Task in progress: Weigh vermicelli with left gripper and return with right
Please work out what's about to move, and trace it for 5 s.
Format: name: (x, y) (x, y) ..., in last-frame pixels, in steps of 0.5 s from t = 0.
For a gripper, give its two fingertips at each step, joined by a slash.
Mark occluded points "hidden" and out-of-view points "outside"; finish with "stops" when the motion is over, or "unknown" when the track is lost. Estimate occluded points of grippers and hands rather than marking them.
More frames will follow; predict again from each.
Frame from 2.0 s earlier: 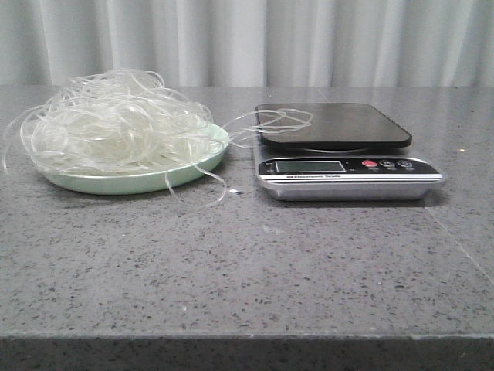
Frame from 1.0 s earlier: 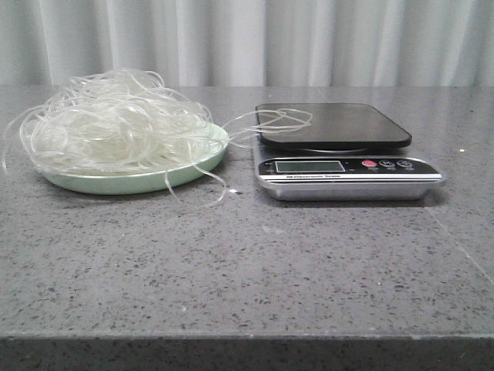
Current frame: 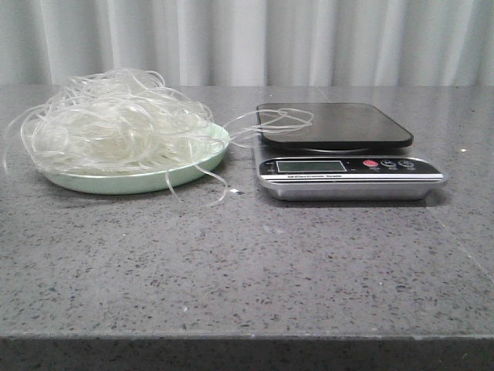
white vermicelli bundle: (120, 125) (120, 125) (120, 126) (120, 129) (120, 129) (130, 91) (187, 32) (290, 14) (324, 72) (331, 92) (331, 93)
left gripper: outside outside (73, 48)/(150, 39) (85, 95)/(162, 98) (114, 113)/(157, 118) (130, 110)/(149, 112) outside outside (337, 43)/(357, 42) (324, 53)/(348, 53) (303, 53)/(358, 50)

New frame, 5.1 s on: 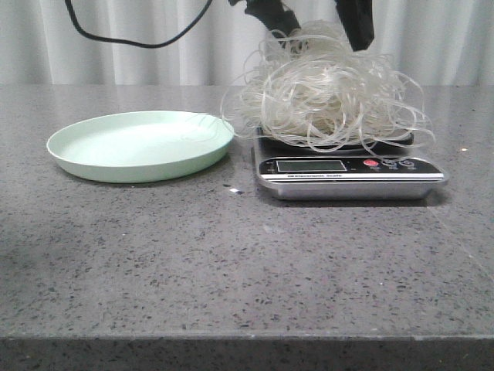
white vermicelli bundle: (331, 93) (331, 93) (331, 93) (331, 93) (331, 93) (331, 93) (331, 93) (331, 93) (332, 95) (333, 100) (333, 103)
left gripper: (299, 52)/(362, 49) (291, 3)/(354, 0) outside outside outside outside outside outside outside outside outside
right gripper: outside outside outside outside outside outside outside outside outside (277, 74)/(330, 67) (289, 93)/(339, 90)

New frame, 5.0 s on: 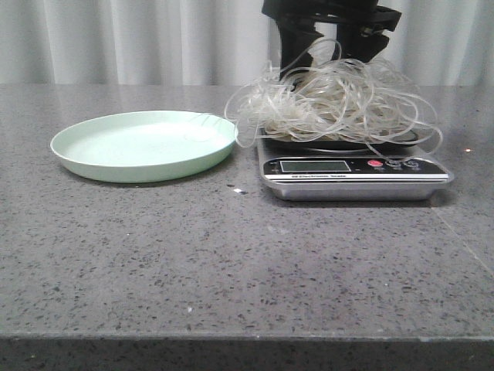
white vermicelli bundle: (333, 104) (324, 87) (307, 61) (256, 42) (180, 59) (146, 95) (147, 115) (143, 118) (140, 121) stops
right gripper: (289, 94)/(340, 90) outside outside outside outside (135, 42)/(156, 43) (132, 77)/(161, 80) (124, 59)/(164, 74) (117, 43)/(167, 68) outside outside

